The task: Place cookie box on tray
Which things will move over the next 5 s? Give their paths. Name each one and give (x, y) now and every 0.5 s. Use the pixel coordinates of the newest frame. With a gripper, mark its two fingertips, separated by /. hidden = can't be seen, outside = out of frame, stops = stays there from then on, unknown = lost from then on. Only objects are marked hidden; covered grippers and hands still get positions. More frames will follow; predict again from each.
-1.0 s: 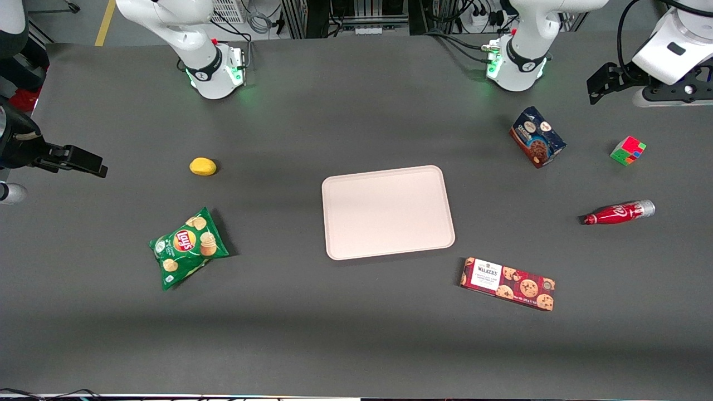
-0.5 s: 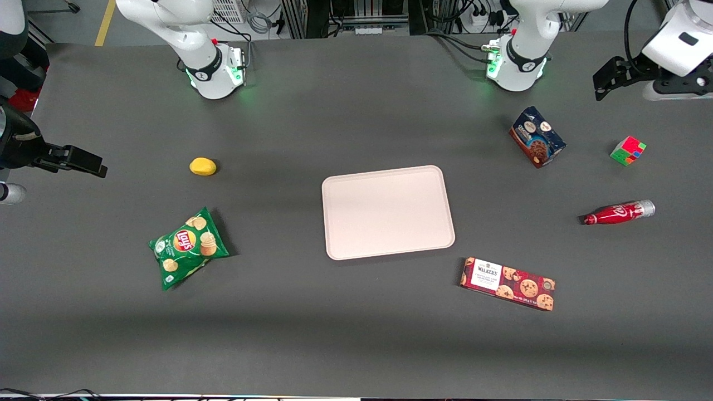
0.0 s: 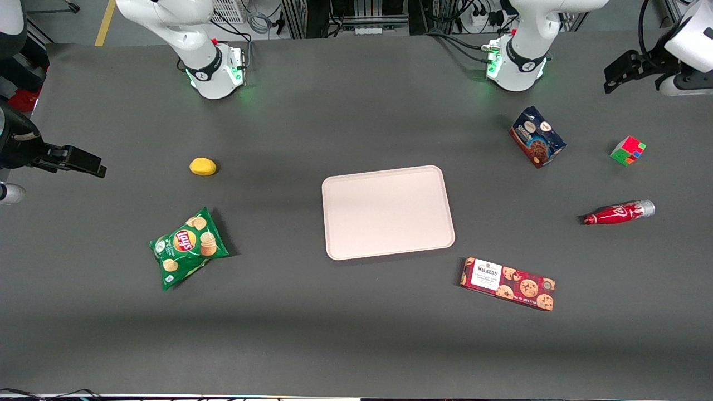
blue cookie box: (537, 136) (537, 136) (537, 136) (535, 137) (538, 133) (552, 132) (562, 128) (506, 128) (457, 173) (440, 199) (436, 204)
right gripper: (605, 74)/(607, 92) (592, 65)/(592, 81) (550, 110)/(551, 122) (540, 137)/(536, 149) (540, 141)/(534, 153) (552, 142)/(546, 155) (560, 138)/(554, 153) (499, 140)/(492, 153) (451, 187)/(442, 196) (437, 210)/(427, 219) (438, 207)/(429, 217)

